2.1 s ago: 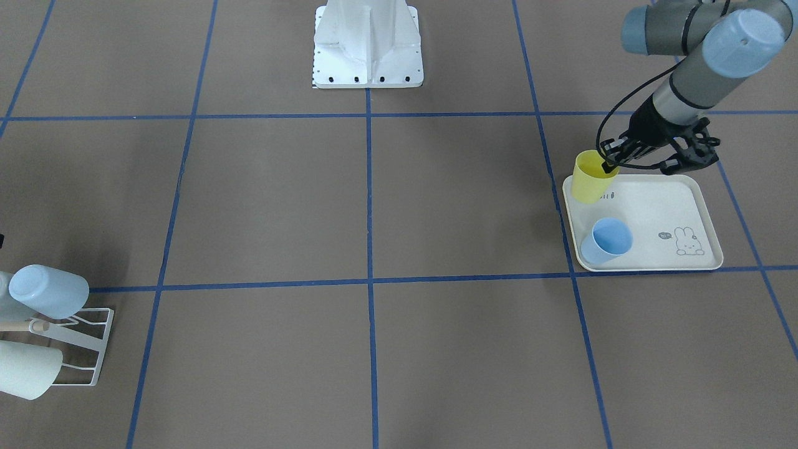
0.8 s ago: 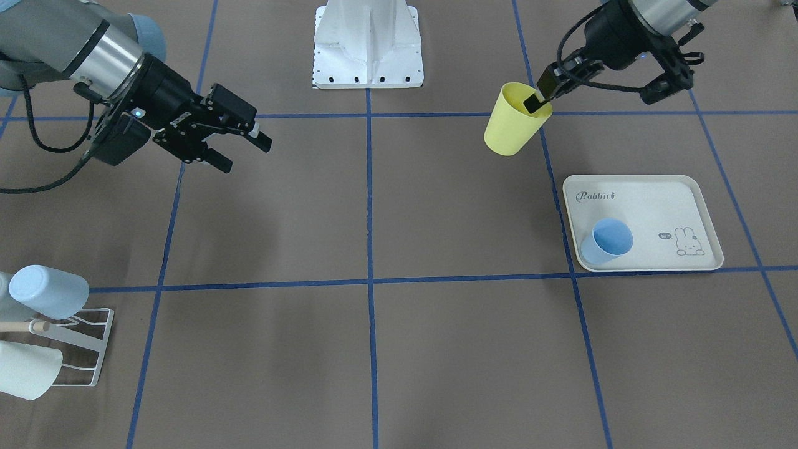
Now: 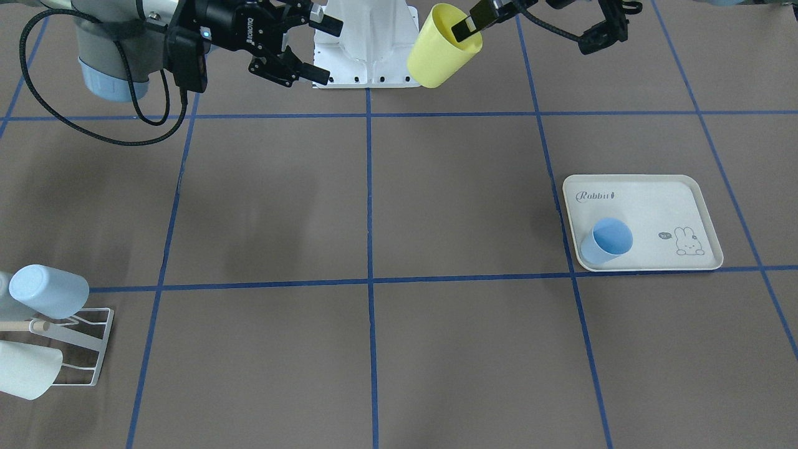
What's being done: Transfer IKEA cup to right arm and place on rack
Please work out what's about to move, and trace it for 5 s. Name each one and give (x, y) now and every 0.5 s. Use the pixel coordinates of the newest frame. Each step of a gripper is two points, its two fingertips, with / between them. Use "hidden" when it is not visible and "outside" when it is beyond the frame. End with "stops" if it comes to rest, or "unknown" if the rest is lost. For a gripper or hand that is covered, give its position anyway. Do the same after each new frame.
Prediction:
yellow cup: (443, 46) (437, 55) (432, 63) (441, 52) (455, 36) (454, 22) (450, 16) (445, 12) (447, 7) stops
robot's left gripper: (460, 37)/(458, 37) (433, 30)/(432, 31) (438, 52)/(438, 53) (440, 16)/(441, 18) (465, 6)/(466, 9) outside outside outside outside stops
robot's right gripper: (341, 34)/(330, 80) (345, 4)/(339, 60) outside/(348, 51) outside/(359, 52) outside/(384, 47) outside/(409, 35) outside/(415, 35) outside/(421, 37) outside/(422, 39) outside/(424, 37) outside/(428, 34)

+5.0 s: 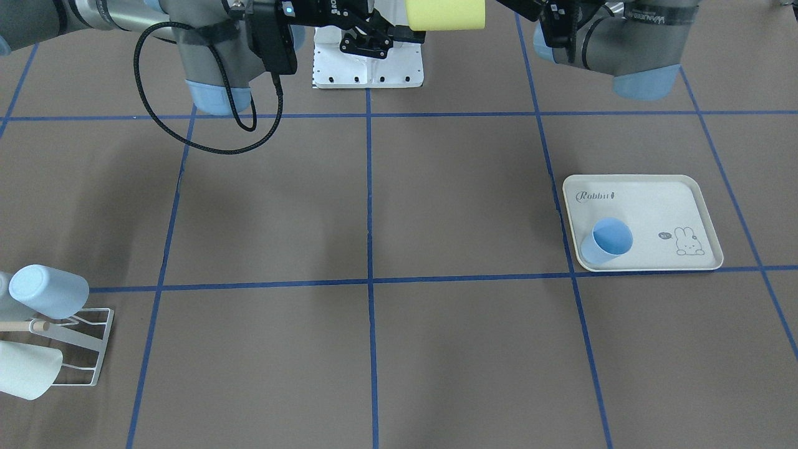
yellow cup: (446, 3) (423, 18) (400, 33) (377, 48) (273, 129) (163, 215) hidden hidden hidden hidden hidden
robot's left gripper: outside outside outside (473, 9)/(487, 30) (516, 103)/(521, 113) (578, 175)/(567, 183) (629, 216)/(605, 225) (666, 224)/(631, 235) (679, 218)/(640, 229) (682, 215)/(643, 225) (683, 208)/(644, 218)
robot's right gripper: outside/(428, 34) outside/(432, 27) outside/(427, 25) (371, 24)/(368, 73) (287, 123)/(271, 161) (170, 194)/(139, 227) (38, 239)/outside outside outside outside outside

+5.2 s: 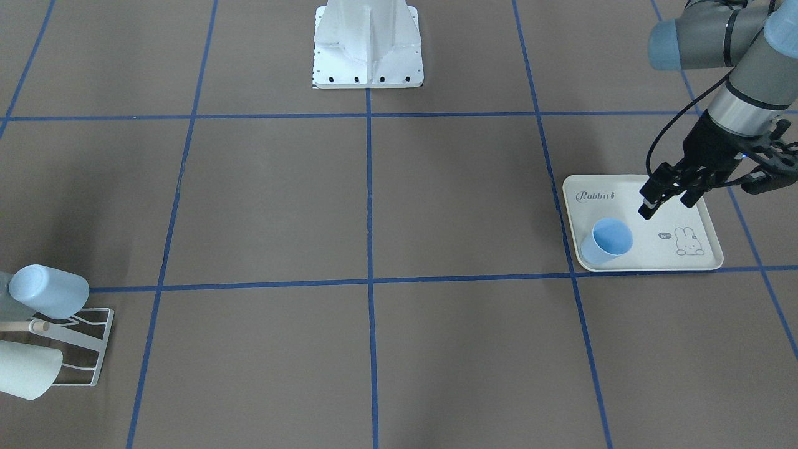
light blue cup: (607, 241) (607, 241) (607, 241) (607, 241) (607, 241) (607, 241) (603, 238) (592, 232) (581, 226) (548, 205) (474, 155)
robot's left gripper: (684, 205)/(645, 214) (683, 202)/(644, 212) (682, 202)/(643, 211) (687, 199)/(648, 209) (675, 210)/(635, 220) (660, 222)/(620, 232) (631, 223)/(602, 231) (611, 226)/(610, 226) (615, 219)/(614, 220) (525, 191)/(524, 192) (433, 137)/(432, 137)
robot's right gripper: outside outside outside outside outside outside outside outside (41, 233)/outside (151, 172)/(104, 190) (208, 151)/(171, 172)

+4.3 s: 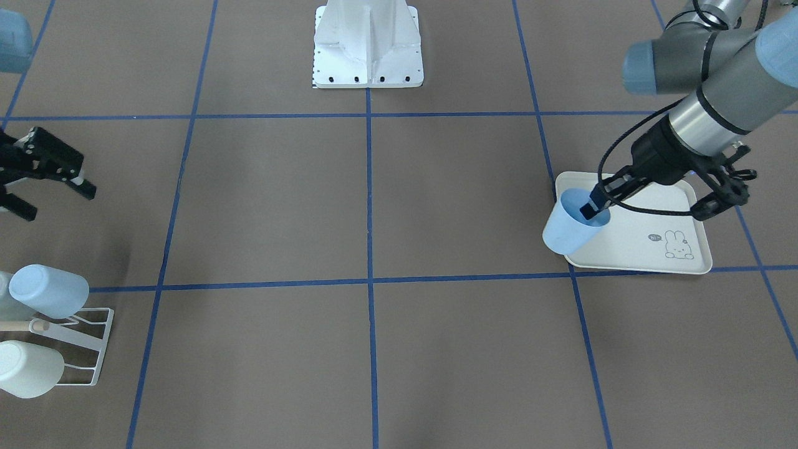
light blue cup: (574, 222) (499, 172) (425, 123) (351, 73) (372, 53) (395, 38) (400, 30) (392, 26) (384, 21) (381, 16) (383, 11)
robot's left gripper: (570, 208)/(569, 208) (458, 157)/(457, 158) (387, 100)/(386, 100) (356, 59)/(355, 60) (361, 33)/(361, 35) (401, 15)/(402, 17) (402, 5)/(403, 7) (390, 2)/(391, 4) outside stops
robot's right gripper: (114, 187)/(61, 206) (196, 158)/(156, 177) (226, 131)/(200, 159) (255, 65)/(255, 108) (293, 10)/(300, 69) outside/(322, 62) outside/(354, 55) outside/(365, 56) outside/(368, 58) outside/(374, 53) outside/(378, 48)

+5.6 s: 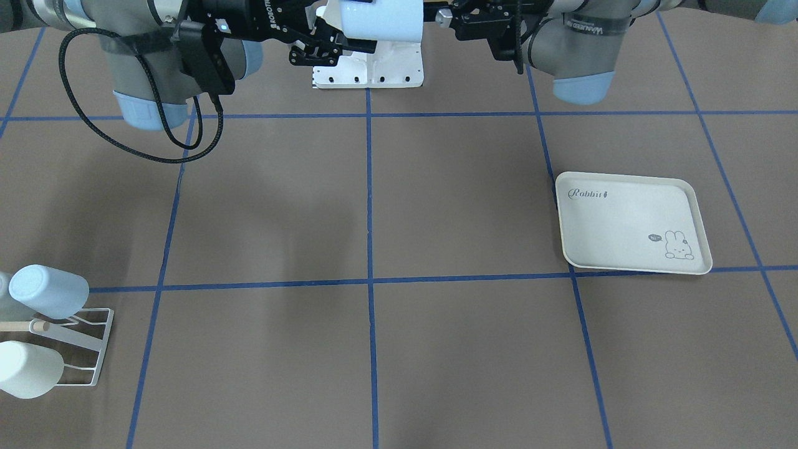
light blue cup: (382, 9) (282, 89) (160, 169) (29, 229) hidden hidden hidden hidden hidden hidden hidden
robot's left gripper: outside/(416, 11) outside/(462, 26) (448, 81)/(456, 83) (492, 161)/(480, 164) (564, 209)/(539, 216) (659, 231)/(619, 238) (714, 221)/(666, 228) stops
robot's right gripper: outside/(376, 45) (297, 54)/(301, 99) (158, 168)/(148, 196) outside outside outside outside outside outside outside outside

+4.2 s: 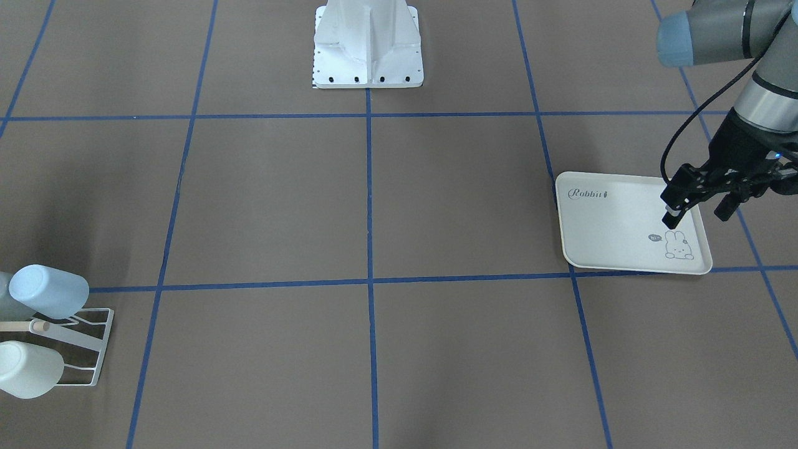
robot's left gripper: (718, 217)/(669, 224) (717, 216)/(668, 223) (715, 215)/(667, 221) (714, 213)/(666, 220) (720, 209)/(672, 215) (765, 192)/(713, 192) outside/(764, 164) outside outside outside outside

